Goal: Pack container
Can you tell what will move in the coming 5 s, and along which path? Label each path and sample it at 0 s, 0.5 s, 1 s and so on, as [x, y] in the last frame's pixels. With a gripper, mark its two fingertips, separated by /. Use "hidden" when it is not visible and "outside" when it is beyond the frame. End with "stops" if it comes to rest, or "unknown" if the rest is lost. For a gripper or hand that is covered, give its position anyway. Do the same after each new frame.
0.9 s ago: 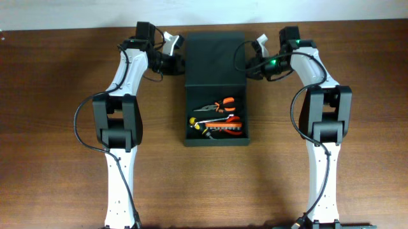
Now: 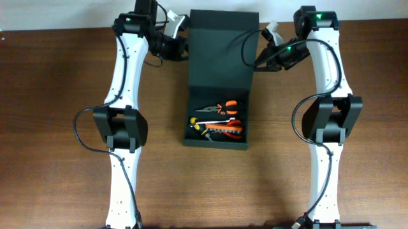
dark green box with hinged lid: [221, 79] [220, 84] [219, 93] [217, 120] stops
robot's left gripper: [195, 55]/[195, 55] [191, 53]/[191, 53] [192, 44]/[192, 44] [197, 54]/[197, 54] [137, 75]/[137, 75] [134, 116]/[134, 116] [143, 140]/[143, 140] [143, 139]/[143, 139] [142, 139]/[142, 139] [115, 148]/[149, 153] [114, 148]/[150, 153]
robot's right gripper: [252, 69]/[252, 69] [261, 61]/[261, 61] [252, 58]/[254, 58] [269, 76]/[272, 75] [309, 73]/[316, 72] [260, 110]/[266, 108] [241, 136]/[246, 134] [252, 126]/[260, 124] [311, 105]/[322, 105] [299, 144]/[333, 145] [297, 144]/[331, 146]

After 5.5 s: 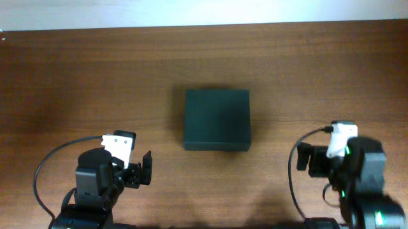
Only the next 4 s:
robot's left gripper: [114, 148]/[150, 153] [114, 148]/[150, 153] [114, 148]/[150, 153] [114, 148]/[150, 153] [106, 150]/[143, 153] [111, 142]/[146, 144] stops
robot's right gripper: [299, 144]/[335, 145] [297, 131]/[334, 129] [291, 140]/[325, 139] stops

